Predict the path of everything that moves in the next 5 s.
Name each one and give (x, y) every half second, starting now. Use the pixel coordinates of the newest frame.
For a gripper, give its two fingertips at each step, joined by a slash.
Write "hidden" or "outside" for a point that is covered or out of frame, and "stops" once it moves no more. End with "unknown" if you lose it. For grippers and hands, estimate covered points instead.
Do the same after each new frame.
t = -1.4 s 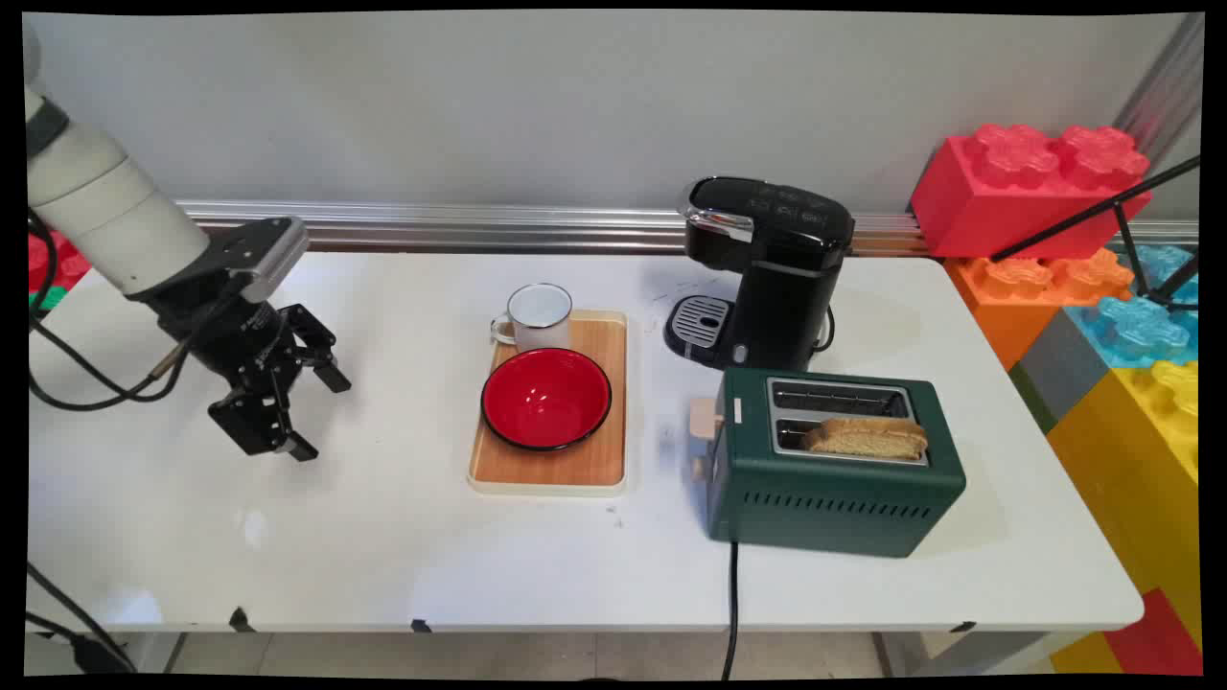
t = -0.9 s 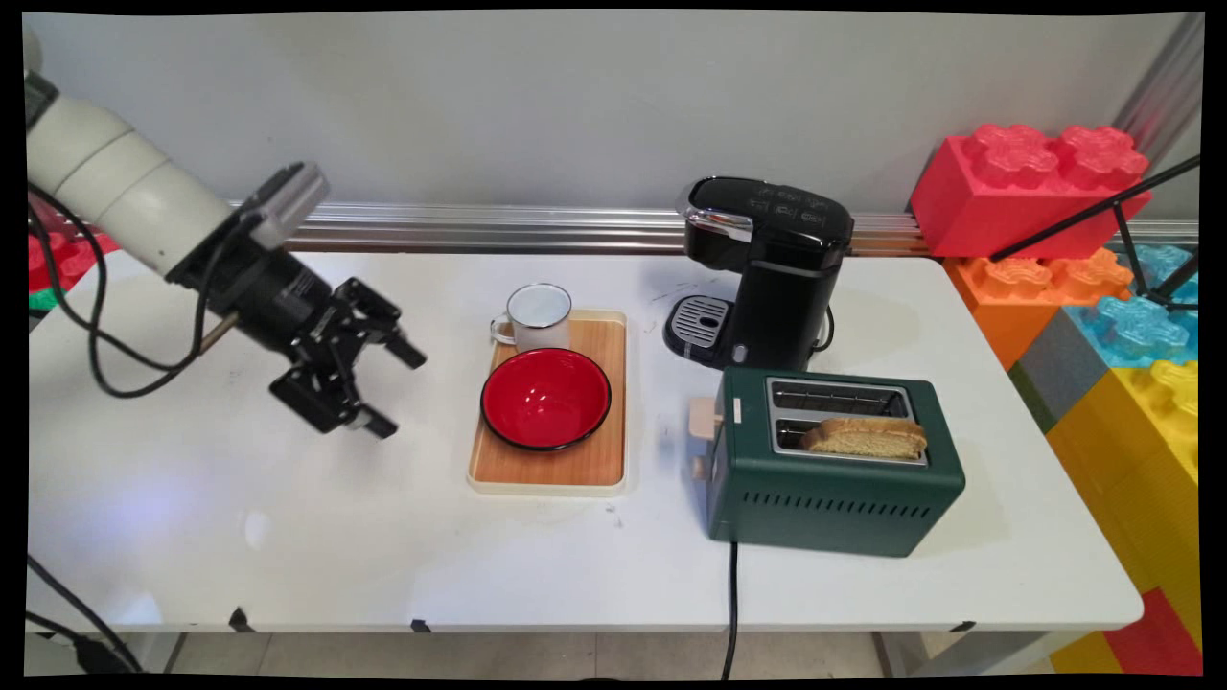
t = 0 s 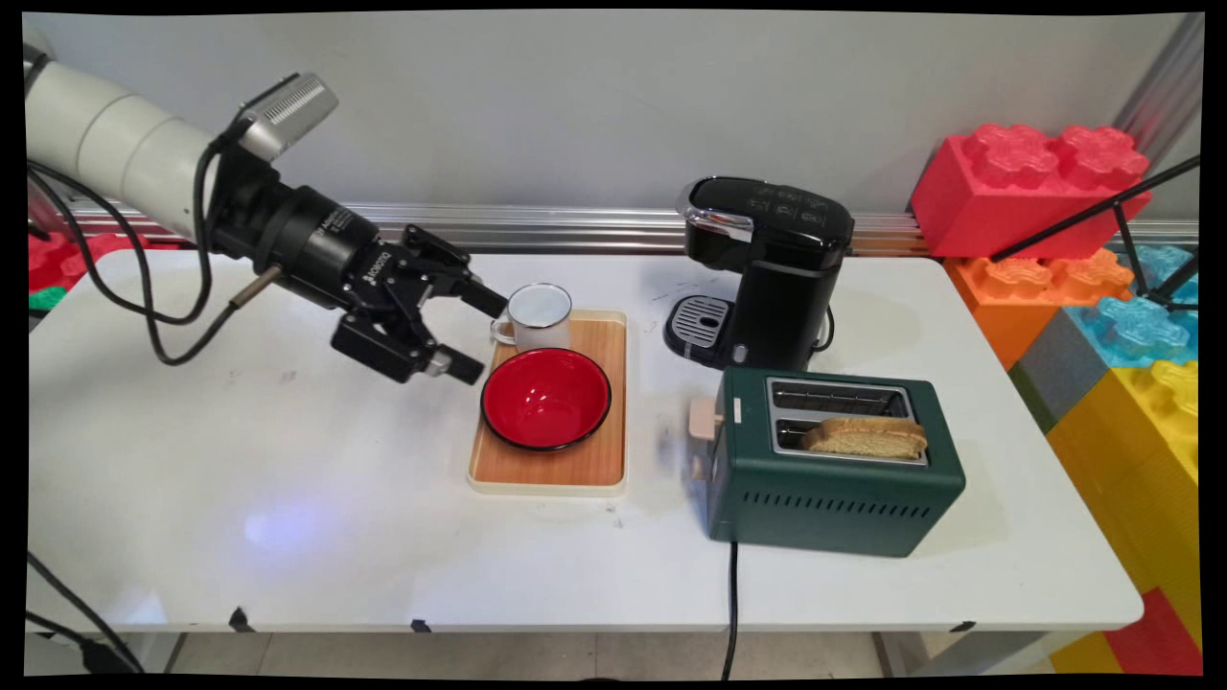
beige toaster lever: (704, 418) (704, 418) (704, 418) (704, 418) (704, 418) (703, 418) (702, 419) (702, 423) (700, 433) (698, 444) (698, 449)
black robot gripper: (475, 376)/(502, 309) (524, 354)/(535, 336) (561, 354)/(569, 342) (613, 367)/(620, 356) (660, 382)/(667, 370) (686, 397)/(692, 386) (696, 406)/(703, 396) (705, 415)/(711, 406) (700, 426)/(707, 416) (696, 436)/(704, 427) (697, 441)/(705, 431)

